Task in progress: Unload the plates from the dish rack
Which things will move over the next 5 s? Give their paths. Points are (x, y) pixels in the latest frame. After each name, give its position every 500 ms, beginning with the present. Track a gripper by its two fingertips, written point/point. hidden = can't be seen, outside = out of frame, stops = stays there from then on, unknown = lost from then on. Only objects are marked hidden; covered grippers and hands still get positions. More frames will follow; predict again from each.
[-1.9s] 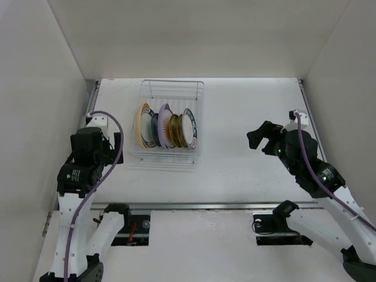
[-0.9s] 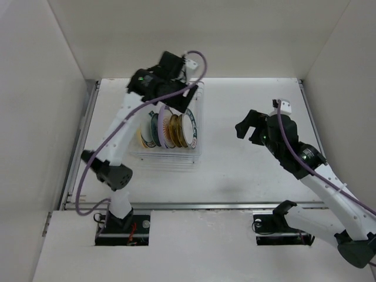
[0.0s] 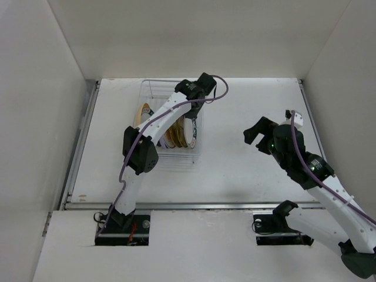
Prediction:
white plate with green lettered rim: (190, 128) (186, 118) (190, 111) (201, 120) (205, 119) (245, 107) (246, 120) (246, 125) stops
yellow patterned plate with brown rim: (183, 131) (183, 131) (183, 131) (183, 131) (183, 131) (183, 131) (183, 131) (183, 131) (183, 131) (182, 120) (197, 122)
robot's left gripper: (184, 115)/(186, 116) (182, 103)/(184, 104) (177, 88)/(179, 89) (194, 106)/(195, 107) (183, 102)/(195, 105) (163, 92)/(186, 100) (172, 114)/(182, 121) (174, 117)/(182, 124) (175, 124)/(179, 127) (177, 115)/(178, 116) (183, 98)/(184, 99)
robot's right gripper: (246, 131)/(264, 139) (241, 133)/(259, 139) (218, 120)/(235, 120) (210, 117)/(218, 118) (217, 116)/(217, 116) (257, 112)/(257, 112) (257, 128)/(257, 128) (252, 124)/(260, 138) (258, 119)/(268, 135) (251, 116)/(265, 127) (224, 128)/(235, 130)

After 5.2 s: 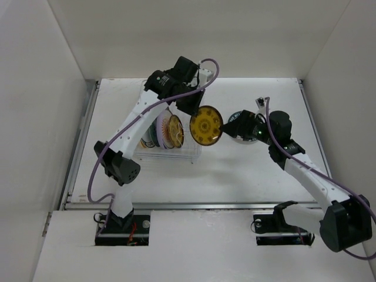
yellow patterned plate with brown rim: (206, 125) (210, 134) (228, 147) (238, 163) stops
yellow patterned plate with brown rim: (176, 131) (176, 131) (176, 131) (176, 131) (176, 131) (175, 131) (185, 122) (201, 132) (213, 140) (234, 149) (241, 164)
robot's left gripper: (196, 114)/(197, 115) (191, 117)/(202, 123) (170, 111)/(184, 120) (166, 116)/(177, 124) (167, 123)/(174, 129) (170, 119)/(171, 120) (172, 100)/(173, 101) (199, 125)/(200, 126) (195, 125)/(202, 129) (163, 103)/(184, 115) (147, 101)/(166, 114)
robot's right gripper: (220, 127)/(229, 129) (218, 132)/(219, 132) (248, 159)/(248, 159) (243, 165)/(251, 175) (247, 154)/(259, 167) (251, 147)/(264, 159) (232, 138)/(247, 145) (214, 135)/(224, 138) (218, 139)/(218, 139) (250, 154)/(250, 155) (250, 168)/(250, 168)

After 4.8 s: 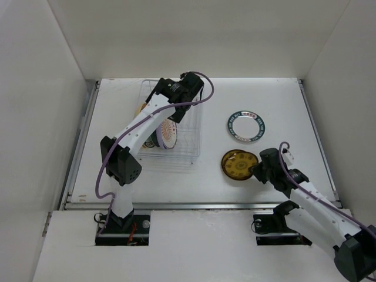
purple plate: (165, 126) (165, 126) (164, 126) (163, 123) (161, 101) (180, 102) (202, 121) (237, 128) (280, 148) (276, 157) (276, 155)
robot's left gripper: (148, 103)/(168, 116) (146, 100)/(165, 113) (152, 108)/(157, 112) (153, 107)/(155, 108) (146, 89)/(147, 90) (160, 78)/(162, 78) (192, 117)/(194, 117) (165, 103)/(188, 111) (151, 110)/(170, 118) stops
robot's right gripper: (251, 169)/(251, 169) (244, 165)/(257, 179) (243, 158)/(258, 171) (243, 153)/(258, 165) (241, 147)/(257, 158) (222, 130)/(235, 135) (220, 129)/(222, 130) (250, 131)/(251, 132) (289, 166)/(289, 167) (285, 172)/(285, 175) (283, 168)/(283, 181)

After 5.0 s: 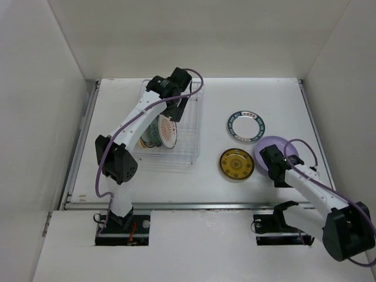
white plate with orange sunburst: (168, 129) (168, 129) (167, 128) (165, 107) (196, 120) (192, 120) (224, 99) (246, 120) (245, 126) stops
robot's left gripper: (152, 111)/(171, 119) (155, 114)/(167, 121) (161, 119)/(162, 120) (156, 98)/(158, 99) (183, 110)/(184, 110) (178, 110)/(180, 111) (143, 97)/(167, 101) (134, 107)/(157, 113) (133, 107)/(156, 113) (139, 113)/(157, 120) (143, 114)/(153, 120)
robot's right gripper: (283, 168)/(283, 181) (295, 145)/(295, 160) (280, 127)/(289, 140) (251, 117)/(266, 126) (206, 125)/(217, 126) (211, 123)/(211, 123) (241, 108)/(241, 108) (259, 127)/(259, 127) (253, 127)/(263, 137) (252, 121)/(265, 130) (257, 115)/(270, 123)

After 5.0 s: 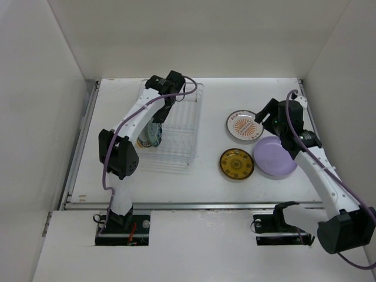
teal patterned plate: (154, 130) (154, 129) (163, 105) (193, 121) (203, 131) (237, 159) (237, 167) stops
robot's left gripper: (143, 115)/(153, 121) (148, 123)/(149, 124) (150, 97)/(151, 97) (187, 117)/(188, 118) (173, 114)/(192, 122) (139, 110)/(160, 120) (133, 109)/(153, 120) (121, 104)/(138, 116) (128, 112)/(135, 117) (123, 100)/(138, 108) (128, 109)/(135, 113)
robot's right gripper: (258, 115)/(271, 123) (263, 116)/(276, 125) (246, 117)/(262, 123) (210, 122)/(220, 123) (213, 128)/(213, 128) (246, 162)/(246, 163) (240, 166)/(252, 176) (239, 164)/(252, 173) (240, 157)/(253, 165) stops

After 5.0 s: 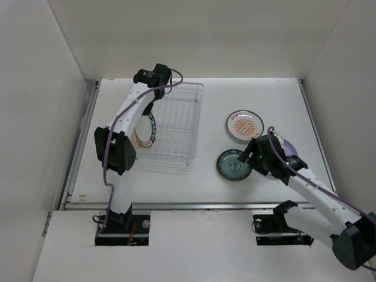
white plate with green lettered rim: (145, 127) (145, 126) (140, 118) (140, 133) stops
plain pale orange plate: (141, 125) (140, 124) hidden (133, 130) (136, 131) hidden hidden (203, 130) (203, 134) (200, 134) (225, 130)
robot's left gripper: (128, 109)/(135, 113) (127, 110)/(128, 111) (125, 92)/(127, 94) (122, 117)/(124, 118) (126, 122)/(128, 123) (122, 110)/(124, 110) (123, 76)/(125, 77) (184, 116)/(186, 117) (185, 122)/(187, 123) (183, 121)/(185, 122) (148, 98)/(172, 107)
robot's right gripper: (239, 158)/(252, 166) (239, 158)/(252, 166) (237, 150)/(250, 156) (237, 149)/(251, 154) (219, 149)/(232, 153) (189, 138)/(203, 139) (193, 126)/(208, 127) (210, 126)/(224, 130) (227, 128)/(240, 132) (223, 137)/(223, 137) (258, 144)/(258, 144)

